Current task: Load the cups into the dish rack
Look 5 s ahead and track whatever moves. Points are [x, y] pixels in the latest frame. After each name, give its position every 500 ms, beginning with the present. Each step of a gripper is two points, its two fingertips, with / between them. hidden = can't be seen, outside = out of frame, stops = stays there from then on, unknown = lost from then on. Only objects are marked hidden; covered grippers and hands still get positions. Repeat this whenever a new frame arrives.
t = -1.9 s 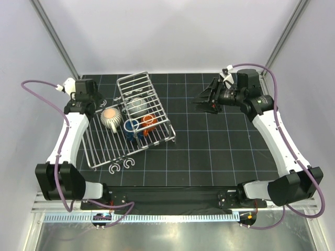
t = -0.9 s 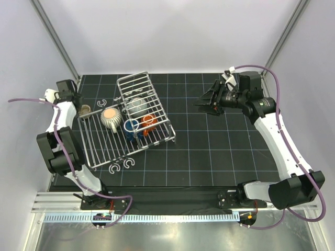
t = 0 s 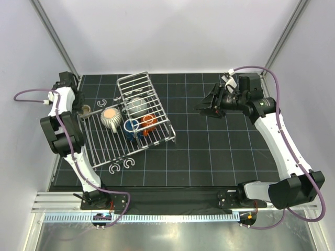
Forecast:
small speckled beige cup: [85, 110] [85, 110] [85, 109] [86, 107] [89, 104] [90, 92] [108, 73] [120, 79] [128, 89] [128, 97] [126, 98]
robot's left gripper: [82, 113]/[83, 102] [85, 114]/[85, 104] [87, 112]/[87, 106] [88, 112]/[88, 109] [88, 109]/[88, 109] [90, 97]/[90, 97] [106, 80]/[106, 80] [119, 81]/[119, 81] [127, 100]/[127, 100] [126, 103]/[126, 103] [125, 104]/[125, 104]
robot's right gripper: [195, 108]/[200, 113] [197, 105]/[202, 110] [200, 101]/[205, 107] [201, 101]/[206, 106] [201, 100]/[207, 106] [201, 99]/[207, 105] [198, 105]/[204, 109] [173, 108]/[179, 109] [149, 102]/[152, 102] [135, 99]/[139, 101] [126, 99]/[129, 102]

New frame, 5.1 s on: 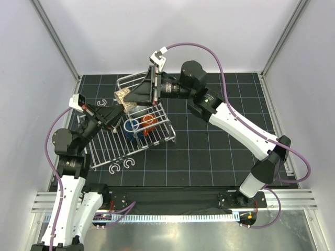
small speckled beige cup: [126, 99] [123, 100] [121, 98] [114, 108] [103, 125] hidden hidden hidden [111, 147] stops
robot's left gripper: [125, 104]/[125, 104] [124, 105]/[124, 105] [124, 121]/[119, 117] [90, 126]/[91, 125] [58, 154]/[65, 150] [49, 164]/[60, 159] [50, 164]/[62, 158] [55, 161]/[66, 155] [61, 142]/[72, 135] [105, 118]/[114, 110] [150, 121]/[163, 117]
robot's right gripper: [124, 100]/[128, 102] [122, 100]/[125, 103] [120, 97]/[124, 100] [112, 106]/[122, 101] [97, 138]/[107, 127] [101, 149]/[109, 137] [106, 151]/[113, 140] [108, 153]/[115, 142] [107, 136]/[119, 119] [178, 111]/[199, 103] [189, 138]/[208, 134]

